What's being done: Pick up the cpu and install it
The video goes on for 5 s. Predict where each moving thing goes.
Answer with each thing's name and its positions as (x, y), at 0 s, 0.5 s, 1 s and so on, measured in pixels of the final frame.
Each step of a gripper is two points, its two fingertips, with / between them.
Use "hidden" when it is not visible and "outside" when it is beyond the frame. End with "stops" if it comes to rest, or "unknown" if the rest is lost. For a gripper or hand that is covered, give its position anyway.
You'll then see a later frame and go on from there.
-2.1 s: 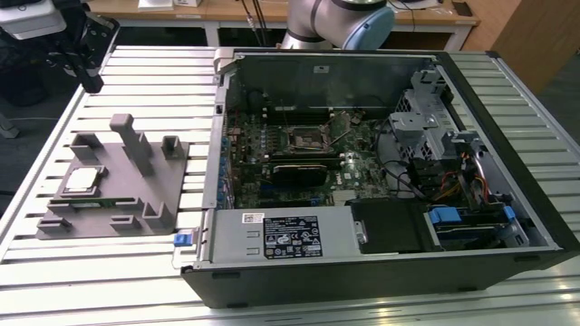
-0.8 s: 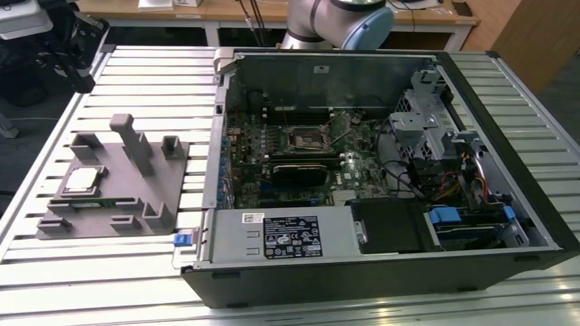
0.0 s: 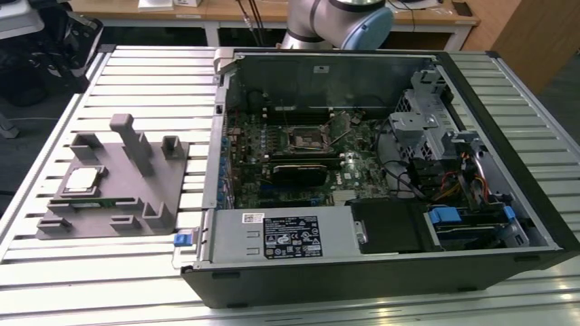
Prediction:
gripper: (91, 104)/(91, 104) (87, 105)/(87, 105) (84, 105)/(83, 105) (80, 105)/(79, 105) (76, 105)/(76, 105) (71, 105)/(70, 105) (65, 106)/(64, 106) (57, 106)/(56, 106) (48, 107)/(48, 107) (38, 107)/(38, 107) (30, 107)/(30, 107)

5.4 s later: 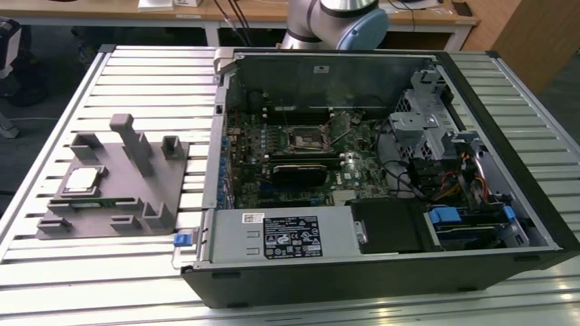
gripper: (26, 108)/(26, 108) (20, 108)/(20, 108) (20, 109)/(20, 109) (22, 111)/(22, 111) (24, 112)/(23, 112) (30, 114)/(21, 114) (40, 118)/(18, 118) (50, 121)/(12, 121) (56, 123)/(7, 123) (58, 125)/(6, 124) (60, 128)/(9, 127)

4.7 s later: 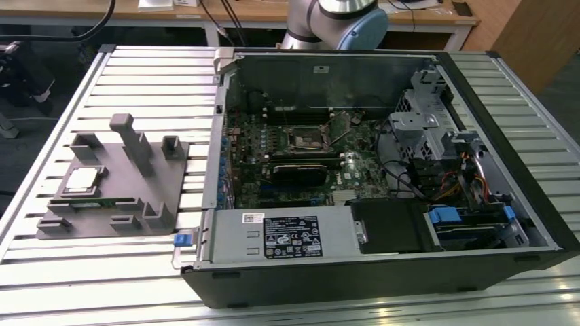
gripper: (59, 126)/(7, 125) (61, 129)/(9, 128) (62, 130)/(11, 130) (63, 132)/(12, 131) (67, 138)/(17, 137) (68, 139)/(18, 139) (69, 141)/(20, 140) (70, 142)/(21, 141) (71, 143)/(22, 142) (74, 146)/(25, 145) (77, 147)/(28, 148)

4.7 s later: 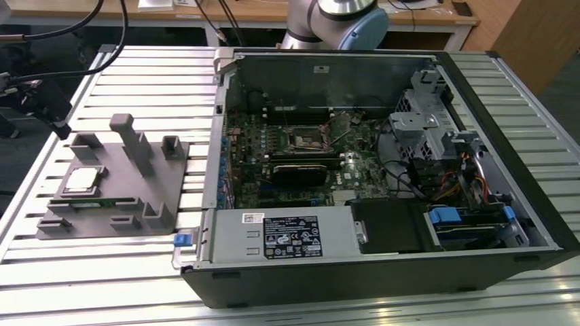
gripper: (75, 147)/(27, 146) (77, 148)/(28, 148) (78, 149)/(29, 150) (79, 150)/(30, 151) (80, 152)/(32, 152) (81, 153)/(32, 154) stops

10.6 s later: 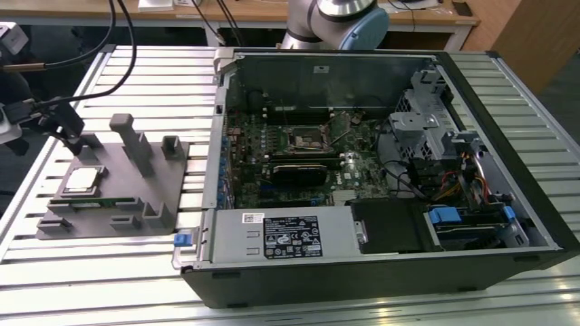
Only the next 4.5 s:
gripper: (87, 160)/(40, 161) (88, 161)/(42, 162) (90, 162)/(44, 163) (92, 163)/(46, 164) (93, 166)/(47, 167) (94, 167)/(48, 169) (95, 169)/(49, 171) (96, 171)/(50, 173) stops

